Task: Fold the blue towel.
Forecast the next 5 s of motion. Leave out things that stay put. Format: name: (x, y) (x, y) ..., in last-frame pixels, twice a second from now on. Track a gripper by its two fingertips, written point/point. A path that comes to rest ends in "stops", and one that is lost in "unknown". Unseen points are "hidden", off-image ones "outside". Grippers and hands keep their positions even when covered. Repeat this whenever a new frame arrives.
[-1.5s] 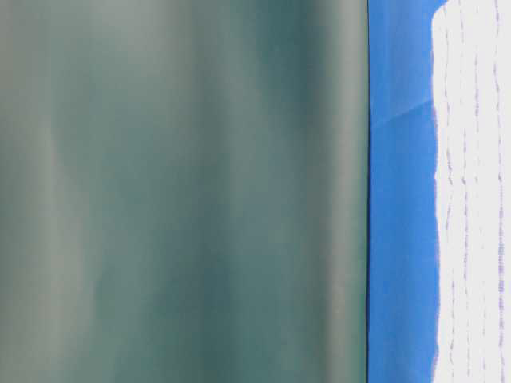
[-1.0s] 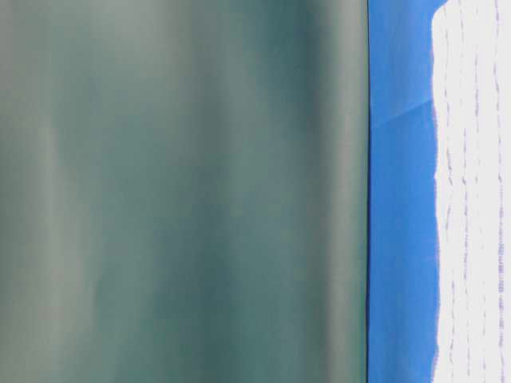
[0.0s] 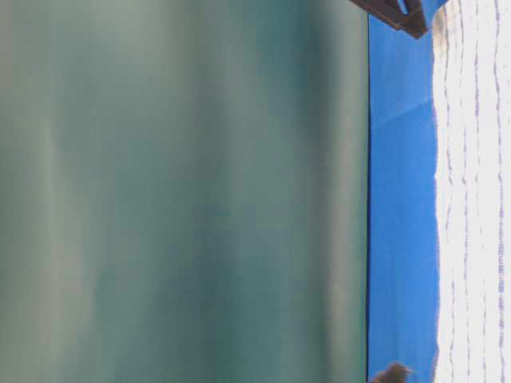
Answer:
white towel with blue stripes: (476, 190) (472, 190) (468, 190) (464, 190) (453, 191) (452, 192) (478, 185) (504, 163) (509, 160) stops
left gripper: (409, 371)/(400, 366) (412, 372)/(405, 368) (415, 373)/(410, 369) (415, 374)/(411, 370) (408, 375)/(404, 371) outside outside outside outside outside outside
right gripper: (426, 30)/(419, 36) (418, 31)/(412, 37) (411, 33)/(405, 38) (404, 33)/(399, 38) (392, 19)/(386, 22) (378, 0)/(374, 0) outside outside outside outside (437, 4)/(430, 10)

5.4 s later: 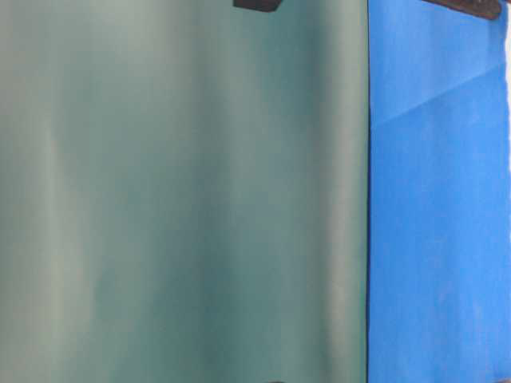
white towel with blue stripes: (509, 160) (509, 191) (479, 191) (457, 184) (448, 126) (439, 69) (438, 40) (467, 126) (459, 155) (461, 162) (460, 170)
left gripper: (508, 381)/(503, 381) outside (455, 381)/(450, 380) (438, 356)/(428, 345) (413, 186)/(405, 179) (388, 15)/(382, 12) (385, 0)/(378, 0) (463, 85)/(455, 80) (498, 143)/(490, 136) (503, 192)/(492, 182) (506, 301)/(490, 283)
right gripper: (501, 8)/(495, 17) (509, 5)/(508, 10) (442, 8)/(435, 14) (381, 45)/(375, 51) (344, 76)/(339, 80) (308, 107)/(304, 110) (319, 71)/(315, 74) (339, 154)/(335, 158) (364, 187)/(359, 192) (368, 194)/(362, 199) (368, 196)/(362, 201)

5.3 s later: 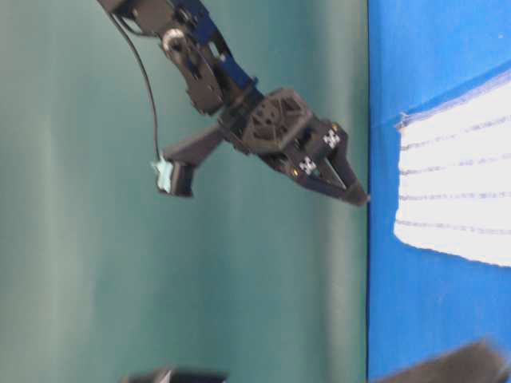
white towel with blue stripes: (459, 176) (459, 176) (459, 176) (459, 176) (459, 176) (459, 176) (457, 176) (450, 176) (441, 178) (436, 176) (443, 169)
left gripper: (508, 367)/(489, 345) (432, 341)/(418, 324) (356, 314)/(347, 303) (329, 276)/(323, 270) (374, 238)/(368, 234) (405, 228)/(400, 223) (409, 225)/(405, 220) (394, 226)/(390, 222) (371, 228)/(367, 223) (363, 227)/(358, 222) (396, 229)/(389, 223)
right gripper: (368, 197)/(362, 203) (348, 152)/(341, 157) (328, 106)/(321, 112) (338, 99)/(331, 104) (389, 125)/(383, 131) (415, 127)/(410, 133) (413, 130)/(408, 135) (399, 128)/(394, 134) (377, 128)/(372, 134) (368, 116)/(362, 122) (389, 95)/(382, 102)

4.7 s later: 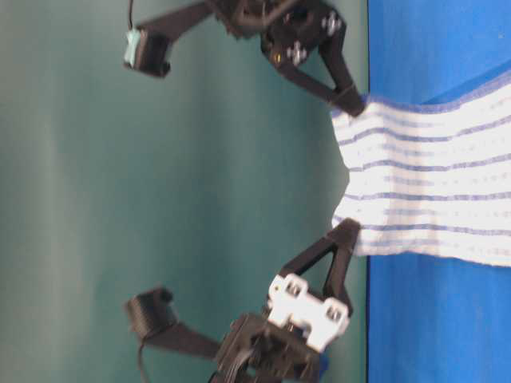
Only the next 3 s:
white towel with blue stripes: (434, 176) (449, 165) (472, 160) (492, 161) (492, 164) stops
left gripper: (359, 226)/(353, 221) (420, 230)/(412, 224) (479, 233)/(473, 226) (509, 235)/(509, 228) (509, 249)/(509, 230) (457, 301)/(450, 260) (351, 369)/(335, 316)
right gripper: (363, 109)/(357, 115) (406, 85)/(398, 93) (464, 64)/(455, 73) (509, 52)/(507, 60) (509, 42)/(505, 59) (454, 23)/(438, 56) (342, 8)/(321, 49)

